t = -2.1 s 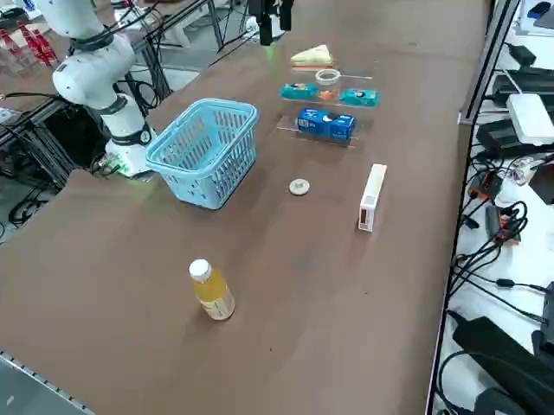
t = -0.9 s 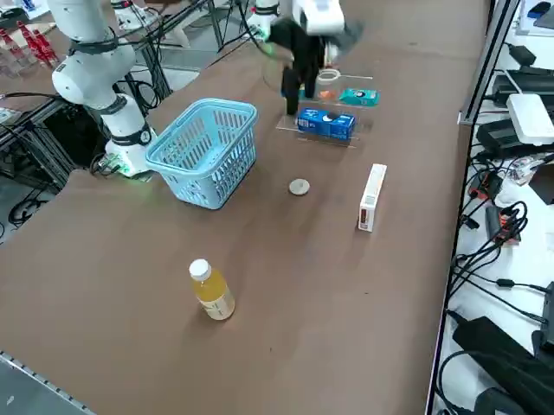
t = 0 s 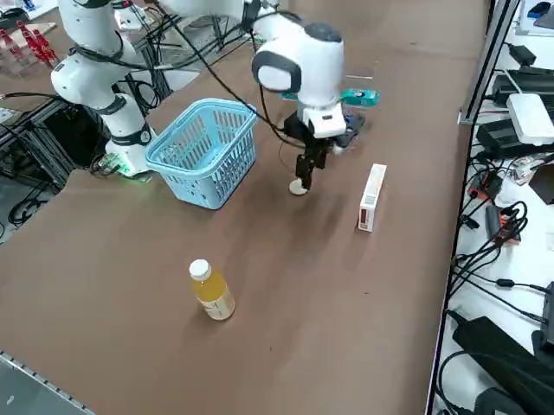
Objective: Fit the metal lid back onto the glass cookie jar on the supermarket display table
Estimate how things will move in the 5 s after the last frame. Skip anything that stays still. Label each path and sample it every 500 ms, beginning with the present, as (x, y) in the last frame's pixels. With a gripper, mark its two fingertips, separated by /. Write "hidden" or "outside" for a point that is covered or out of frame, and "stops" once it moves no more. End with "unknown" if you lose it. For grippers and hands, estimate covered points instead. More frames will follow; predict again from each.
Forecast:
round white jar lid: (299, 187) (299, 187) (299, 187) (299, 187) (299, 187) (299, 187) (299, 187) (300, 186) (301, 186) (309, 153) (319, 110)
gripper: (305, 188)/(321, 168) (297, 196)/(311, 176) (294, 191)/(307, 171) (294, 189)/(306, 171) (295, 187)/(304, 173) (295, 188)/(302, 176) (295, 190)/(302, 179) (295, 191)/(302, 180) (297, 189)/(301, 184) (305, 171)/(309, 166) (315, 109)/(320, 105)

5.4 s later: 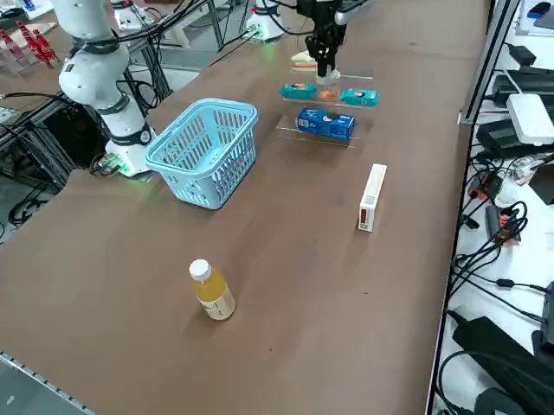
round white jar lid: (326, 78) (332, 63) (331, 68) (330, 73) stops
gripper: (324, 75)/(329, 71) (331, 63)/(336, 59) (332, 70)/(338, 67) (329, 73)/(335, 70) (324, 73)/(330, 70) stops

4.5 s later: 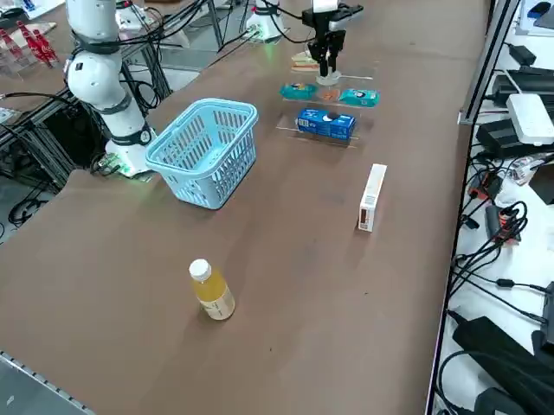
gripper: (326, 75)/(332, 72) (326, 76)/(331, 73) (324, 76)/(330, 74) (321, 77)/(331, 73) (323, 71)/(338, 63) (323, 52)/(341, 43) (301, 56)/(322, 46) (254, 45)/(275, 32) (239, 24)/(258, 11) (263, 29)/(278, 14) (262, 33)/(278, 17)

